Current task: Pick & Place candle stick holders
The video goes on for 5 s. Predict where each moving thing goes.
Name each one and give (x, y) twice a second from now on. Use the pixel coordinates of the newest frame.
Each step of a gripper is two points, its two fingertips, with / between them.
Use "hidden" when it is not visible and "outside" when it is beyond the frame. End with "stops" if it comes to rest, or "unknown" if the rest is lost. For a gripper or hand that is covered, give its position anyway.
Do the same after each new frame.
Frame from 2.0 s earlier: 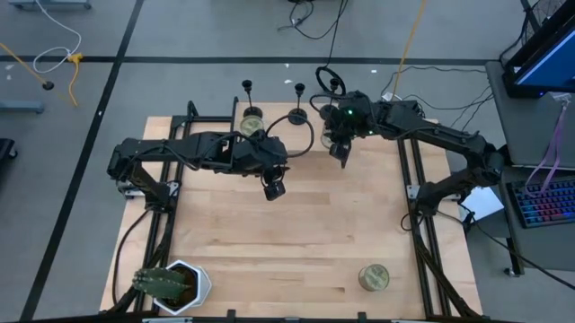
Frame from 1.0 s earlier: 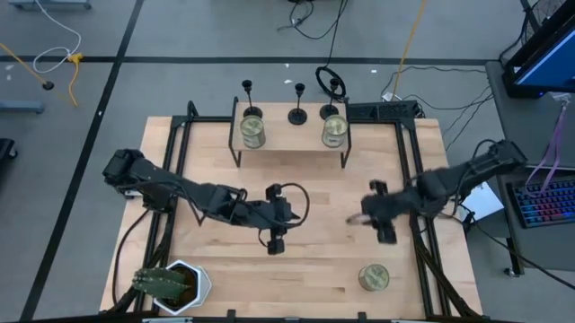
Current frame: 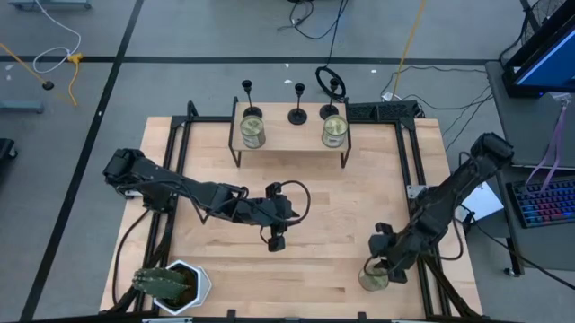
green candle in glass jar: (374, 277) (364, 260) (345, 236) (326, 211) (315, 198) (315, 197) (315, 197) (315, 197) (315, 197) (314, 197) (311, 182)
robot's left gripper: (300, 216)/(300, 222) (300, 216)/(300, 222) (301, 213)/(301, 219) (301, 201)/(302, 207) (302, 195)/(302, 200) (304, 199)/(304, 205) (318, 197)/(318, 202) (321, 185)/(321, 190) (322, 197)/(322, 202) (315, 203)/(314, 208) (312, 207)/(312, 207)
robot's right gripper: (374, 268)/(373, 260) (358, 249)/(358, 249) (320, 208)/(320, 208) (314, 188)/(314, 188) (313, 184)/(313, 182) (320, 186)/(320, 177) (345, 199)/(344, 189) (355, 209)/(352, 195) stops

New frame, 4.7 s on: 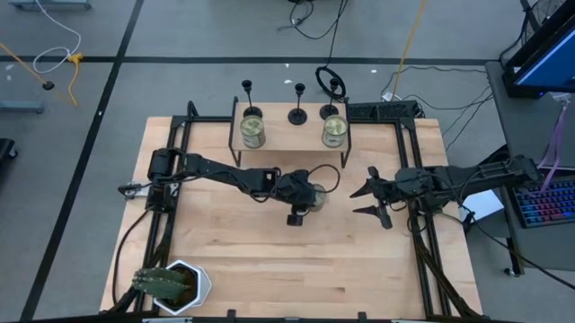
green candle in glass jar: (314, 197) (309, 175) (305, 153) (299, 139) (292, 132) (291, 130) (293, 129) stops
robot's left gripper: (314, 201)/(314, 206) (311, 210)/(311, 210) (315, 173)/(315, 173) (297, 133)/(297, 133) (294, 132)/(294, 132) (297, 134)/(297, 134) (298, 130)/(300, 133) (305, 127)/(306, 129) (263, 125)/(264, 128) (218, 146)/(220, 149) (214, 164)/(215, 166)
robot's right gripper: (353, 210)/(351, 197) (353, 209)/(350, 197) (352, 210)/(350, 197) (352, 210)/(350, 197) (352, 210)/(350, 197) (352, 210)/(350, 197) (352, 210)/(350, 197) (352, 210)/(350, 198) (360, 205)/(357, 193) (366, 200)/(366, 196) (368, 197)/(368, 196)

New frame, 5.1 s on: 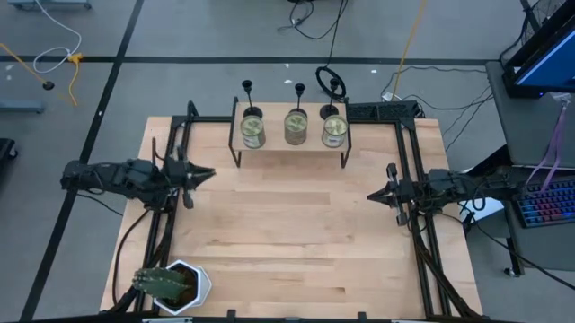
robot's left gripper: (216, 169)/(217, 172) (225, 184)/(225, 186) (226, 191)/(226, 193) stops

